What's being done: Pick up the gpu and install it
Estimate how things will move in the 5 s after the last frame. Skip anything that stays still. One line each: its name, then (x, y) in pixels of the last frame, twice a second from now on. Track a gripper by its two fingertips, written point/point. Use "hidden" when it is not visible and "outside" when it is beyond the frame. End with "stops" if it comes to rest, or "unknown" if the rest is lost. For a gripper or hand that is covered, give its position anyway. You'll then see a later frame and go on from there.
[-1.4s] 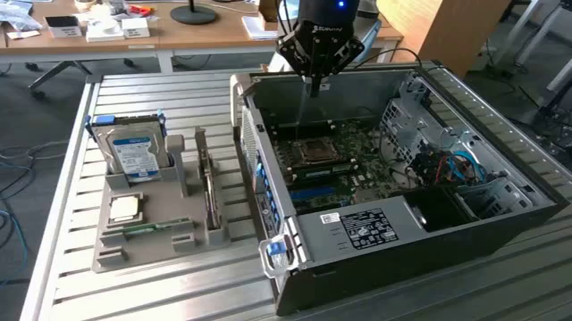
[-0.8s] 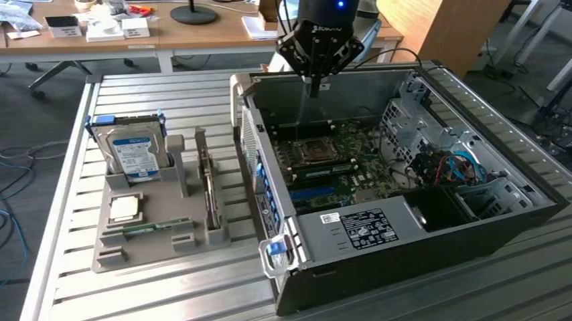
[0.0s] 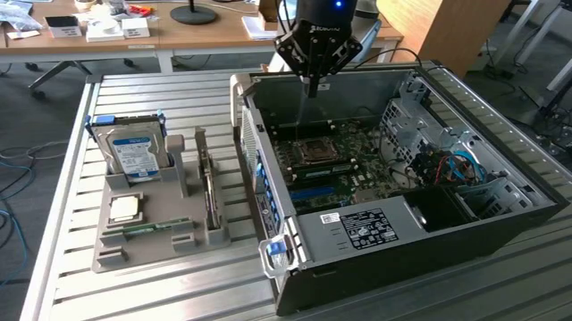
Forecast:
gripper: (310, 93)/(309, 93) (308, 93)/(308, 93) (307, 94)/(307, 94) (305, 94)/(305, 94) (302, 94)/(302, 94) (299, 94)/(298, 95) (295, 95)/(295, 95) (292, 95)/(292, 95) (288, 96)/(288, 96) (284, 96)/(284, 96) (280, 96)/(279, 96)

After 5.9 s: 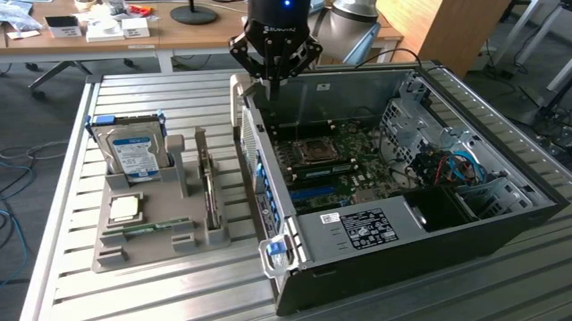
gripper: (272, 97)/(272, 97) (268, 98)/(268, 98) (263, 98)/(263, 98) (258, 99)/(258, 99) (253, 99)/(253, 99) (248, 100)/(248, 100) (243, 100)/(243, 100) (241, 101)/(241, 101) (241, 101)/(240, 101) (240, 101)/(239, 101) (235, 101)/(234, 101)

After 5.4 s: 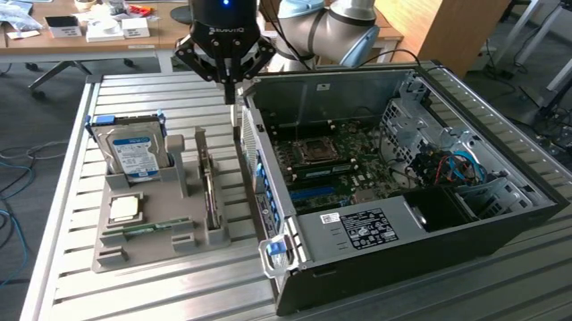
gripper: (230, 102)/(229, 102) (222, 103)/(222, 103) (215, 104)/(214, 104) (209, 104)/(208, 104) (206, 105)/(205, 105) (202, 105)/(202, 105) (201, 105)/(201, 105) (201, 105)/(201, 105) (202, 107)/(201, 107) stops

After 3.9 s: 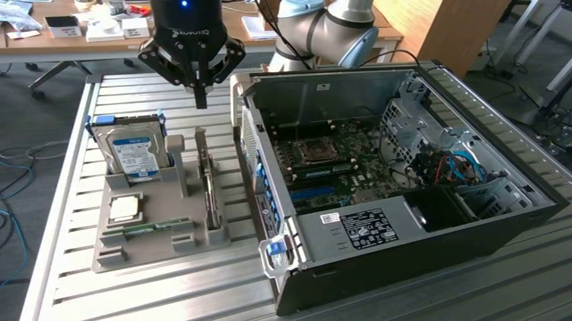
gripper: (202, 107)/(201, 107) (202, 109)/(202, 109) (202, 111)/(202, 111) (202, 112)/(202, 112) (202, 113)/(201, 113) (202, 114)/(201, 114) (202, 114)/(201, 114) (202, 115)/(201, 115) stops

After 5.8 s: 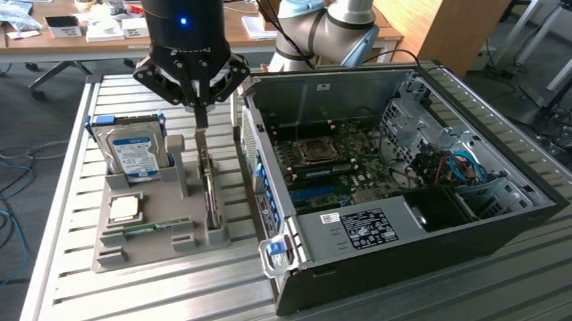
gripper: (203, 126)/(202, 126) (203, 128)/(203, 128) (203, 128)/(203, 128) (203, 128)/(202, 128) (202, 128)/(201, 128) (202, 128)/(201, 128) (202, 128)/(201, 128) (205, 128)/(198, 129) (211, 128)/(191, 129) stops

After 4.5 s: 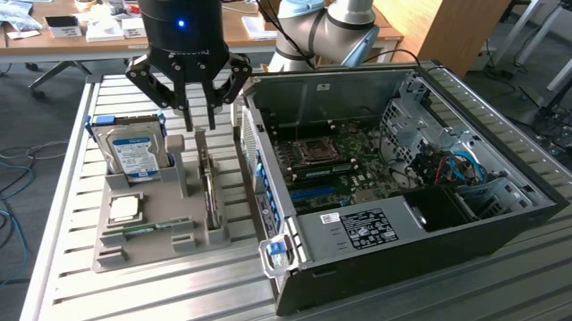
gripper: (211, 128)/(191, 129) (211, 128)/(191, 129) (211, 128)/(191, 129) (212, 131)/(192, 133) (212, 135)/(193, 137) (212, 135)/(193, 137) (212, 135)/(193, 137) (212, 137)/(193, 139) (213, 141)/(194, 143) stops

